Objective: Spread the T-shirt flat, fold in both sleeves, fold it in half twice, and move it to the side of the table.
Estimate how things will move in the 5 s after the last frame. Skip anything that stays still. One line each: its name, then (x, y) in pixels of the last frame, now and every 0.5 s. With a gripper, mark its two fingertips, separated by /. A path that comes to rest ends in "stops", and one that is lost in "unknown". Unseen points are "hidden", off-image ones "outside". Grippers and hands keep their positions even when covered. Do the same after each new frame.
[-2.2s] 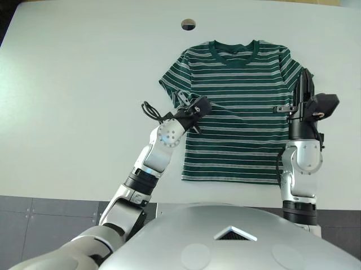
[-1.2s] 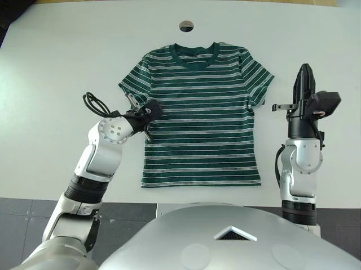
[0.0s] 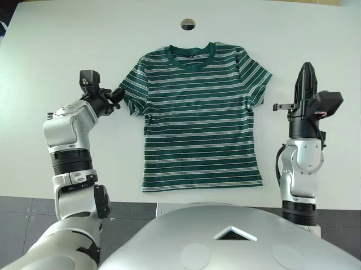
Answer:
left gripper: (122, 88)/(124, 92) (127, 89)/(129, 91) (140, 79)/(142, 81) (168, 67)/(171, 69) (184, 66)/(188, 69) (180, 32)/(192, 36) (177, 34)/(188, 36) (174, 35)/(186, 37) (162, 36)/(175, 39) (152, 46)/(166, 51) (158, 64)/(170, 74)
right gripper: (306, 62)/(309, 62) (305, 63)/(309, 63) (304, 63)/(307, 63) (292, 68)/(295, 67) (269, 79)/(272, 76) (267, 73)/(273, 72) (260, 73)/(269, 70) (253, 73)/(257, 71) (231, 69)/(234, 67) (215, 83)/(219, 77) (219, 86)/(228, 74)

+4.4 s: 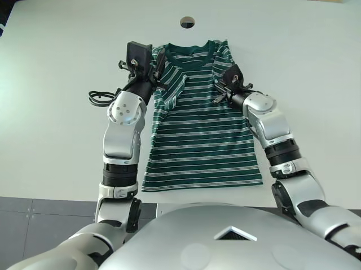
green striped T-shirt: (200, 118) (200, 118) (200, 119) (200, 119) (200, 119) (200, 119) (200, 117) (201, 109) (201, 101) (202, 95) (202, 92)
left gripper: (151, 45)/(165, 48) (160, 49)/(172, 63) (154, 121)/(161, 119) (153, 165)/(157, 152) (157, 166)/(161, 154) (158, 168)/(161, 161) (158, 162)/(161, 160) (158, 131)/(160, 128) (157, 99)/(159, 97) (159, 75)/(160, 73) (168, 78)/(170, 78)
right gripper: (215, 84)/(218, 81) (213, 78)/(223, 62) (242, 122)/(248, 123) (254, 153)/(259, 163) (246, 163)/(253, 171) (245, 166)/(250, 171) (244, 164)/(247, 166) (244, 135)/(246, 135) (243, 107)/(245, 105) (243, 83)/(244, 81) (240, 81)/(242, 78)

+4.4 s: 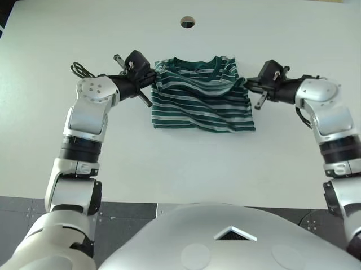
green striped T-shirt: (202, 95) (202, 92) (202, 90) (202, 89) (200, 96) (203, 105) (207, 113) (210, 121) (210, 121) (210, 125) (212, 133)
left gripper: (157, 74)/(158, 72) (166, 78)/(168, 77) (176, 81)/(178, 82) (184, 89)/(187, 91) (184, 114)/(186, 116) (176, 124)/(177, 121) (168, 133)/(169, 125) (160, 142)/(160, 129) (172, 151)/(176, 138) (180, 158)/(185, 150) (180, 159)/(182, 157)
right gripper: (243, 84)/(245, 81) (241, 81)/(242, 79) (239, 79)/(240, 76) (237, 80)/(238, 77) (239, 94)/(239, 91) (249, 106)/(251, 108) (259, 119)/(262, 125) (269, 131)/(274, 142) (248, 140)/(255, 147) (236, 150)/(242, 154) (235, 158)/(238, 160)

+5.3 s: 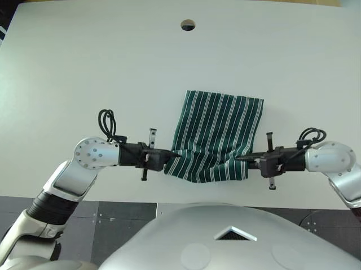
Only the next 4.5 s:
green striped T-shirt: (215, 137) (219, 124) (222, 111) (224, 103) (224, 104) (224, 104) (253, 110) (282, 115) (305, 120) (305, 120)
left gripper: (180, 156)/(182, 155) (185, 127)/(186, 127) (189, 98)/(191, 99) (189, 69)/(192, 72) (179, 53)/(184, 56) (165, 53)/(169, 54) (170, 58)/(173, 59) (175, 63)/(178, 64) (171, 71)/(174, 72) (139, 83)/(142, 84)
right gripper: (234, 159)/(237, 160) (242, 139)/(245, 139) (250, 119)/(253, 118) (263, 86)/(271, 81) (260, 65)/(272, 59) (221, 93)/(224, 91) (248, 82)/(251, 80) (274, 71)/(278, 69) (302, 65)/(306, 64) (328, 76)/(333, 75)

